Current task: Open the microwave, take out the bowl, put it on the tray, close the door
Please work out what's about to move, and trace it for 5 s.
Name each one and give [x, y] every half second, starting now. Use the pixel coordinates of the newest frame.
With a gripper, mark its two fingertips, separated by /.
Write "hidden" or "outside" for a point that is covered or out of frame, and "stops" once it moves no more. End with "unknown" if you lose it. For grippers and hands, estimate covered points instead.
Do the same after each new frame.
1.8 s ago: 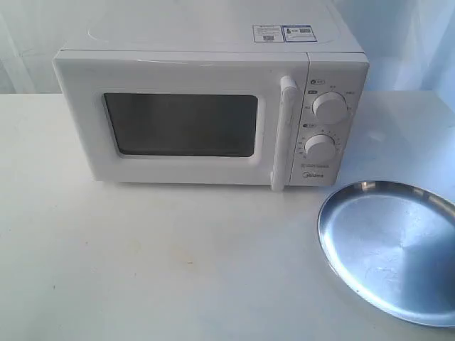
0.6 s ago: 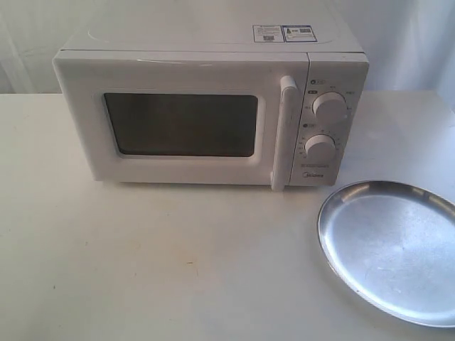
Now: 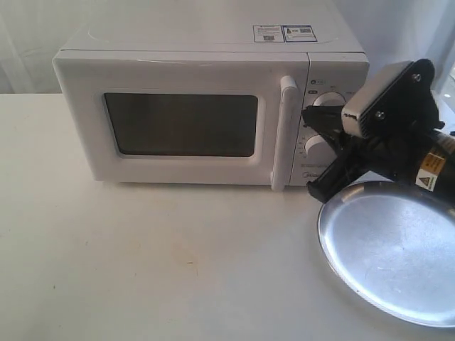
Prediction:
white microwave door: [183, 118] [183, 118] [183, 118] [183, 118] [183, 118] [183, 118] [183, 118] [183, 118] [183, 118] [182, 126] [178, 146]
robot's right gripper: [304, 112]/[304, 112] [281, 150]/[281, 150] [263, 175]/[263, 175] [307, 153]/[307, 153] [302, 155]/[308, 148] [277, 149]/[303, 124] [265, 137]/[277, 126] [265, 140]/[274, 131] [263, 143]/[272, 133] [267, 147]/[275, 135] [253, 190]/[256, 175]

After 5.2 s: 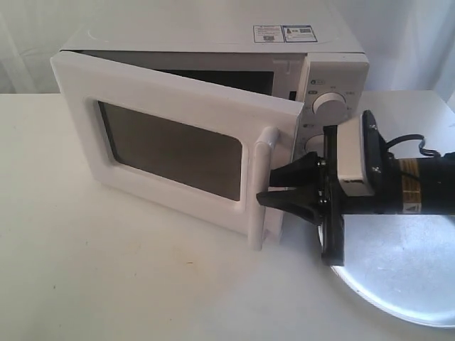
white microwave door: [178, 147] [166, 161] [158, 168] [158, 168] [82, 210] [45, 206] stops
cream bowl: hidden [196, 119] [196, 119] [196, 119] [196, 119] [196, 119] [191, 113] [186, 106] hidden [389, 175] [368, 205]
robot's right gripper: [254, 198]/[257, 178] [273, 145]/[275, 127] [294, 85]/[294, 85] [227, 111]/[227, 111] [194, 126]/[194, 126] [182, 154]/[192, 133] [176, 144]/[194, 115] [163, 142]/[164, 139] [313, 235]/[315, 231] [348, 212]/[351, 209] [336, 235]/[349, 218]

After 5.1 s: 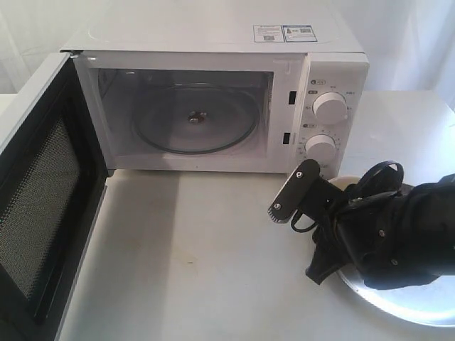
white microwave door: [45, 206] [45, 206] [45, 206] [45, 206] [46, 206] [47, 206] [119, 195] [149, 176] [168, 158] [180, 136] [183, 125]
robot's left gripper: outside outside outside outside outside outside outside outside [145, 117]/[146, 117] [226, 101]/[228, 102] [245, 74]/[247, 74]
robot's right gripper: [331, 234]/[350, 208] [276, 188]/[277, 187] [359, 108]/[359, 108] [421, 157]/[421, 157] [396, 210]/[396, 210] [383, 221]/[383, 221] [384, 221]/[384, 221] [384, 221]/[384, 221] [384, 221]/[384, 221] [374, 239]/[374, 239] [375, 240]/[375, 240]

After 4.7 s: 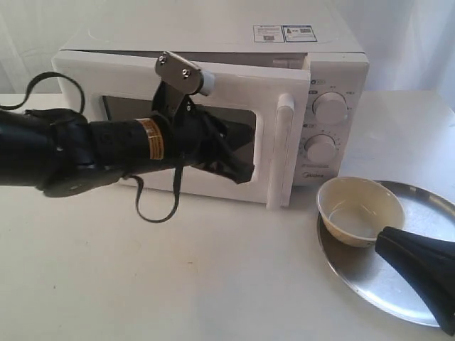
white microwave door: [183, 127] [183, 123] [183, 119] stops
robot's left gripper: [238, 75]/[241, 76] [243, 73]/[245, 74] [255, 124]/[257, 125] [47, 42]/[51, 41] outside outside outside outside outside outside outside
robot's right gripper: [375, 240]/[375, 240] [375, 239]/[375, 239] [386, 229]/[386, 229] [386, 231]/[386, 231] [383, 246]/[383, 246] [377, 264]/[377, 264] stops

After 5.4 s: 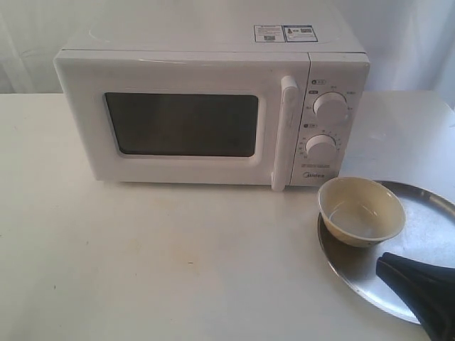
robot's right gripper: [377, 265]/[377, 265] [377, 265]/[377, 265] [377, 265]/[377, 265] [377, 265]/[377, 265] [377, 265]/[377, 265] [377, 265]/[377, 265] [377, 265]/[377, 265] [397, 273]/[398, 273] outside outside outside

